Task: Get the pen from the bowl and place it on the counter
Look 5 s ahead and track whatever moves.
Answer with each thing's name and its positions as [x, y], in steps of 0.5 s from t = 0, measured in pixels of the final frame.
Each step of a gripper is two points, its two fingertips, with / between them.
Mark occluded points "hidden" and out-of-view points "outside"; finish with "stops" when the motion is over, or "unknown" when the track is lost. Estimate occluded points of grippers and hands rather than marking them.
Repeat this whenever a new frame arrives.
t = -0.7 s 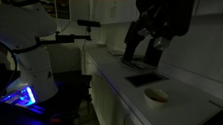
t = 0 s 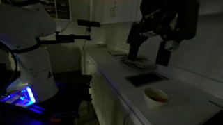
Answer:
red pen: [159, 100] [159, 100] [159, 100] [159, 100] [159, 100] [159, 100] [159, 100] [159, 100] [159, 100] [163, 92] [167, 84]
gripper: [161, 65]/[133, 61] [172, 69]/[146, 66] [172, 71]/[150, 70] [169, 69]/[151, 70] [168, 71]/[150, 72] [160, 82]/[148, 83] [159, 88]/[147, 89] [161, 94]/[151, 95] [161, 100]/[155, 101] [160, 99]/[158, 100] [166, 86]/[164, 87]

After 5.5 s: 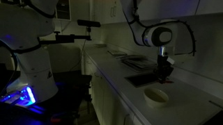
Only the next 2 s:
red pen: [165, 82] [167, 91] [168, 94] stops
gripper: [163, 83]/[161, 83] [167, 88]/[165, 89] [174, 86]/[166, 88] [174, 79]/[162, 82] unknown

